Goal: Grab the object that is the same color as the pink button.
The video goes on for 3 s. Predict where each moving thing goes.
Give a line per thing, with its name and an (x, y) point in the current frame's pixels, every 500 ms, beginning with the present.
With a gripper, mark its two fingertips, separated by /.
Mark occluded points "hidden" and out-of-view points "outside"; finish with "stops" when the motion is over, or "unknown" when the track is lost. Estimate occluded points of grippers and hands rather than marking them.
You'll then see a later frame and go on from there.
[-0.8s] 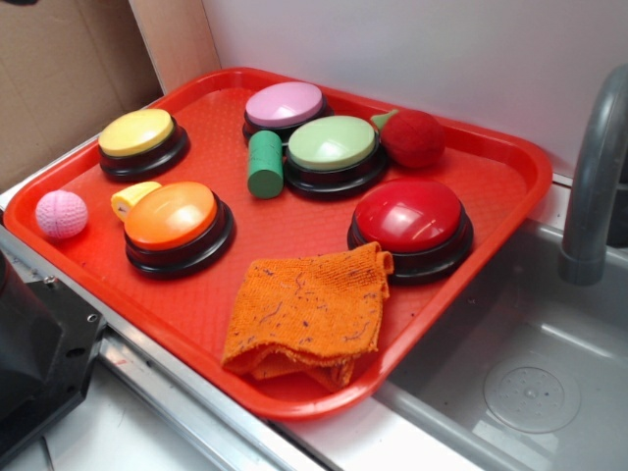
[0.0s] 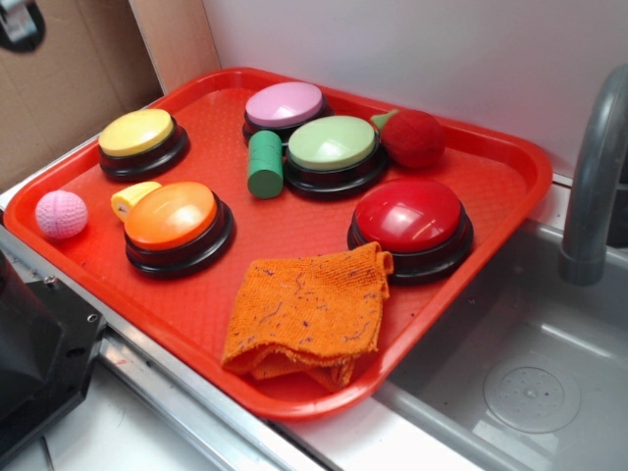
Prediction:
pink knitted ball: (62, 214) (62, 214) (62, 214) (65, 218) (71, 220) (82, 194) (91, 167)
robot's right gripper: outside/(35, 50) (5, 109)/(45, 130) (21, 170)/(59, 191) (40, 204)/(78, 224) (61, 215)/(93, 230) (73, 219)/(98, 230) (119, 118)/(142, 130)

